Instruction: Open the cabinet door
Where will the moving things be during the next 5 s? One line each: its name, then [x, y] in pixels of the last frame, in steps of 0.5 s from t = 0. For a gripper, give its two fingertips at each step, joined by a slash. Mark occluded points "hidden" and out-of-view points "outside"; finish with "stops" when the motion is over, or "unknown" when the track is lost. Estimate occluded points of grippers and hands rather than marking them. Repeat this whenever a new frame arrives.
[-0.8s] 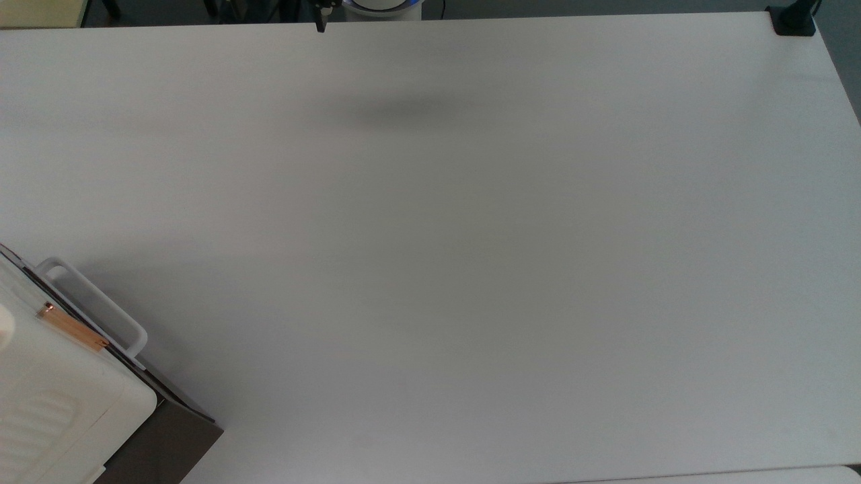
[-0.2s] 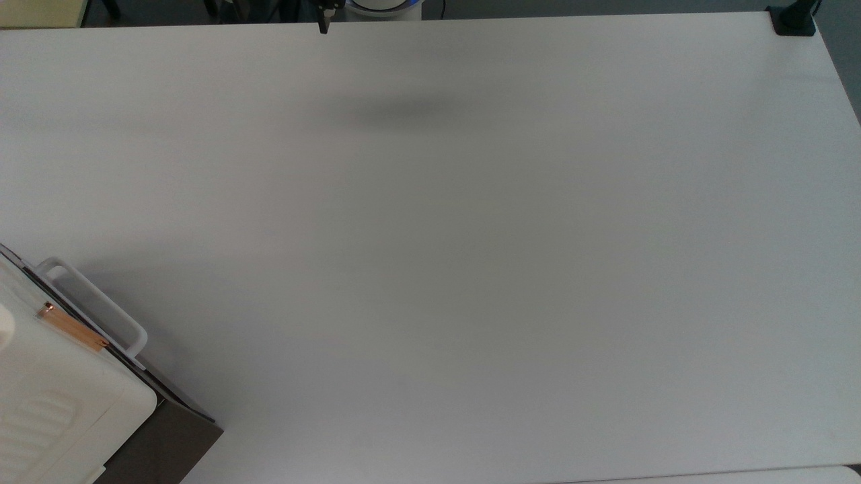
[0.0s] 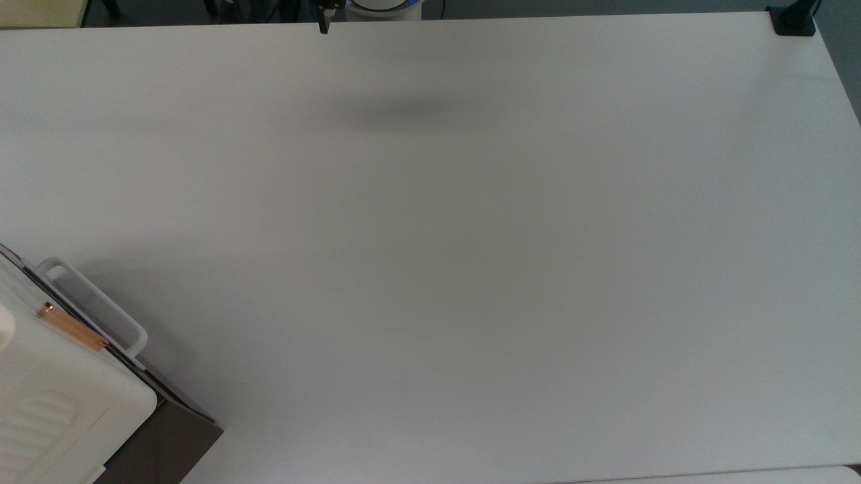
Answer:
cream cabinet door with copper handle: [43, 305] [43, 305] [43, 305] [43, 305] [43, 305] [43, 305] [43, 305] [43, 305] [43, 305] [45, 303] [59, 285]
gripper: [250, 18]/[324, 29] [256, 30]/[329, 40] [233, 81]/[311, 96] [179, 190]/[257, 214] [111, 256]/[178, 290] [48, 281]/[107, 321] [24, 286]/[72, 321] [29, 301]/[53, 318] [46, 311]/[59, 319] [47, 306]/[60, 313] [76, 276]/[89, 282]

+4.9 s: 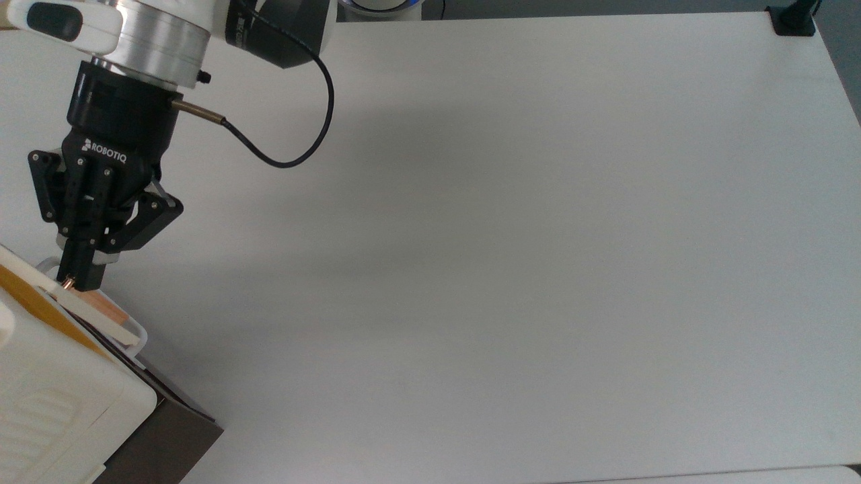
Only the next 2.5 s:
cream cabinet door with copper handle: [58, 289] [67, 258] [75, 217] [79, 187] [81, 176] [82, 171]
gripper: [69, 283]/[83, 290] [95, 252]/[108, 257] [109, 196]/[137, 207] [164, 100]/[237, 123] [257, 32]/[328, 48] [249, 25]/[322, 37]

